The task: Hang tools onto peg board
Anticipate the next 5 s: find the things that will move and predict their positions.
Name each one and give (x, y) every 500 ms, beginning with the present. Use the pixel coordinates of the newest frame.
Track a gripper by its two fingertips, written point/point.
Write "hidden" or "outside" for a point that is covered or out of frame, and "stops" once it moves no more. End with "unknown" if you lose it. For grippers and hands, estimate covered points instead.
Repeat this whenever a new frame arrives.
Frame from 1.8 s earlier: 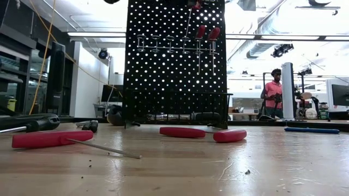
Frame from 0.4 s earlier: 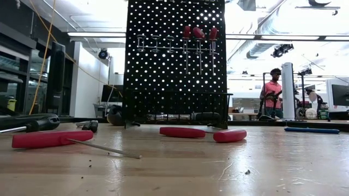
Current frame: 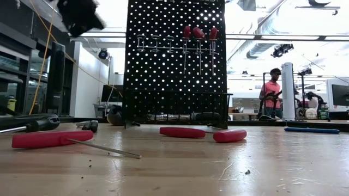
red T-handle hex key: (63, 142) (63, 142) (55, 140) (55, 130) (81, 66) (104, 9) hidden hidden hidden hidden hidden
left gripper: (74, 36)/(103, 27) (55, 93)/(92, 88) (50, 136)/(83, 133) (67, 138)/(85, 137) (95, 71)/(103, 73) (112, 11)/(116, 15) outside outside outside outside outside

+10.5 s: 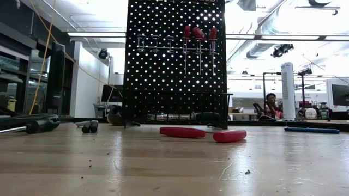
red T-handle hex key: hidden hidden hidden hidden hidden (172, 2) (176, 7) (171, 11) (169, 16) (168, 17) (170, 23)
right gripper: outside outside outside outside outside outside (174, 5)/(179, 3) (171, 12)/(176, 9) (169, 16)/(174, 13) (168, 16)/(173, 12) (171, 19)/(176, 16)

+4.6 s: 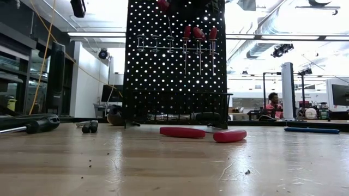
red T-handle hex key: (168, 16) (171, 24) (170, 41) (172, 41) stops
left gripper: outside outside outside outside outside outside (136, 3)/(144, 1) (148, 12)/(164, 8) (155, 22)/(176, 18) (160, 34)/(178, 29) (166, 36)/(177, 32)
right gripper: (167, 14)/(173, 11) (172, 21)/(177, 17) (168, 23)/(184, 28) (172, 4)/(185, 7) outside outside outside outside outside outside outside

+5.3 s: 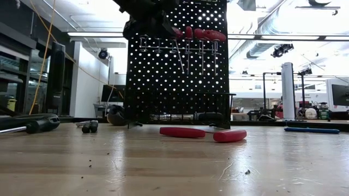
red T-handle hex key: (176, 41) (174, 29) (171, 16) (170, 19) (171, 21) (173, 41) stops
red T-handle hex key: (183, 132) (183, 132) (183, 132) (183, 132) (183, 132) (183, 132) (183, 132) (183, 132) (184, 131) (188, 131) (191, 131)
red T-handle hex key: (227, 135) (227, 135) (227, 135) (227, 135) (227, 135) (227, 135) (227, 135) (227, 135) (227, 135) (249, 119) (272, 103)
left gripper: (172, 37)/(176, 34) (170, 25)/(173, 22) (167, 13)/(171, 10) (164, 16)/(167, 14) (166, 19)/(170, 16) (157, 8)/(171, 2) (113, 4)/(120, 2) (110, 13)/(116, 11) (112, 7)/(118, 5) (114, 5)/(120, 3) (115, 3)/(121, 1)
right gripper: outside outside outside outside outside outside outside (194, 95)/(211, 101) (202, 131)/(217, 130) (226, 118)/(236, 118) (250, 106)/(255, 107)

